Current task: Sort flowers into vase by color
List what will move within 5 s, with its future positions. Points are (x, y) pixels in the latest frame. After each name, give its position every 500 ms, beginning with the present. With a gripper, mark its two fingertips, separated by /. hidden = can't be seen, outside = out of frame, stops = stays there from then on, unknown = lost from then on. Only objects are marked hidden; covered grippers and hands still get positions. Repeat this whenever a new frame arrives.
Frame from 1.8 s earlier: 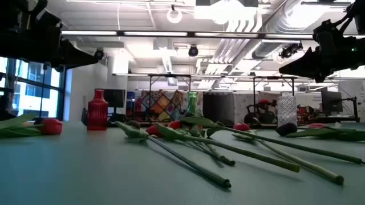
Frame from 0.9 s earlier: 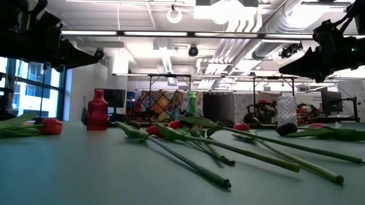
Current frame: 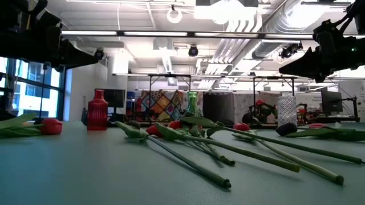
robot's left gripper: (98, 61)/(98, 61) (98, 61)/(98, 61) (98, 61)/(98, 61) (99, 54)/(99, 53) (102, 62)/(102, 58) (106, 74)/(107, 70) (106, 85)/(107, 82) (104, 93)/(107, 90) (100, 103)/(107, 101) (84, 120)/(91, 116) (47, 116)/(53, 114)
robot's right gripper: (279, 72)/(279, 72) (279, 72)/(279, 72) (278, 58)/(278, 58) (276, 51)/(276, 53) (267, 37)/(266, 47) (260, 47)/(260, 58) (251, 36)/(251, 46) (249, 57)/(252, 65) (247, 60)/(252, 66) (253, 72)/(259, 78) (253, 72)/(259, 78)

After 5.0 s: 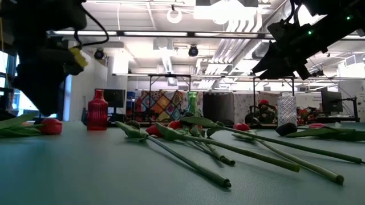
red tulip with green stem: (27, 126) (27, 126) (35, 121) (49, 96) (77, 64) (106, 36) (106, 39) (106, 41) (106, 50) (104, 66) (101, 74)
robot's left gripper: (47, 116)/(53, 114) (32, 131)/(37, 132) (39, 133)/(40, 133) (77, 97)/(78, 97) (113, 35)/(113, 35) (117, 9)/(117, 9) (112, 5)/(112, 5) (115, 13)/(115, 13) (115, 25)/(115, 25) (114, 44)/(114, 44) (110, 54)/(113, 53)
robot's right gripper: (253, 72)/(259, 78) (253, 73)/(259, 78) (253, 73)/(258, 79) (253, 75)/(258, 81) (243, 79)/(248, 84) (243, 64)/(246, 69) stops

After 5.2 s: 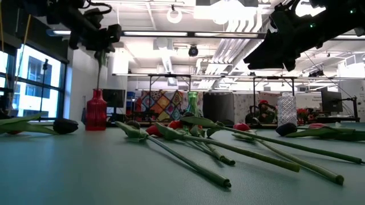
red tulip with green stem: (100, 75) (99, 68) (92, 49) (88, 43) (86, 41) (97, 33) (94, 34) (99, 39) (103, 40) stops
robot's left gripper: (110, 51)/(114, 51) (108, 41)/(115, 40) (96, 23)/(105, 21) (90, 2)/outside (101, 14)/(109, 12) (106, 5)/(109, 4) (108, 6)/(110, 6) (111, 12)/(113, 12) (113, 12)/(115, 12) (112, 9)/(114, 8) (112, 9)/(114, 9)
robot's right gripper: (244, 62)/(248, 67) (244, 62)/(248, 68) (245, 52)/(248, 58) (248, 37)/(251, 45) (248, 34)/(250, 43) (248, 34)/(249, 43) (248, 35)/(250, 44) (248, 35)/(250, 43) (249, 38)/(251, 47) stops

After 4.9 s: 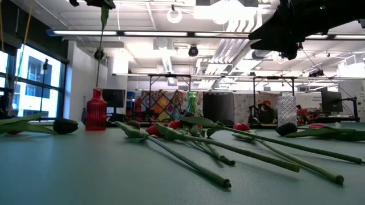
red tulip with green stem: (102, 38) (101, 53) (101, 68) (102, 73) (103, 76) stops
robot's left gripper: (112, 8)/(114, 8) (113, 20)/(115, 19) (111, 45)/(116, 45) (107, 47)/(118, 44) (105, 39)/(116, 35) (96, 43)/(105, 37) (92, 62)/(97, 54) (64, 78)/(72, 71) (94, 93)/(103, 81) (113, 108)/(121, 97) (115, 114)/(122, 107)
robot's right gripper: (249, 38)/(251, 47) (249, 38)/(251, 47) (249, 37)/(250, 46) (249, 37)/(250, 46) (249, 40)/(251, 49) (250, 43)/(252, 51) (249, 41)/(252, 50) (249, 43)/(252, 51) (250, 50)/(253, 57) (249, 89)/(254, 95) (242, 116)/(248, 122)

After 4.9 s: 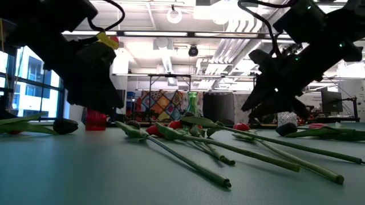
red tulip with green stem: (285, 152) (288, 153) (290, 140) (271, 118) (182, 50) (175, 40) (171, 34) (170, 31) (154, 33) (121, 31) (111, 32)
robot's left gripper: (115, 114)/(122, 107) (117, 113)/(123, 107) (121, 106)/(129, 101) (123, 101)/(132, 96) (139, 65)/(146, 58) (149, 18)/(152, 5) (164, 11)/outside (173, 10)/(173, 7) (163, 17)/(163, 17) (124, 21)/(124, 21) (110, 24)/(110, 24)
robot's right gripper: (242, 112)/(248, 118) (241, 136)/(249, 140) (235, 132)/(236, 133) (207, 101)/(207, 101) (164, 26)/(164, 26) outside outside outside outside outside/(198, 5) (213, 28)/(216, 38)

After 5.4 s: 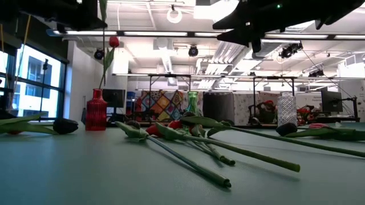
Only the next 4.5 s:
red tulip with green stem: (104, 32) (101, 32) (92, 31) (93, 39) (95, 47) (96, 57) (97, 64) (97, 67) (98, 69) (94, 71)
robot's left gripper: (107, 25)/(107, 25) (104, 26)/(104, 26) (95, 26)/(95, 26) (92, 29)/(92, 29) (99, 38)/(99, 38) (101, 50)/(101, 50) (97, 60)/(102, 59) (101, 61)/(108, 59) (99, 67)/(107, 65) (97, 75)/(106, 72)

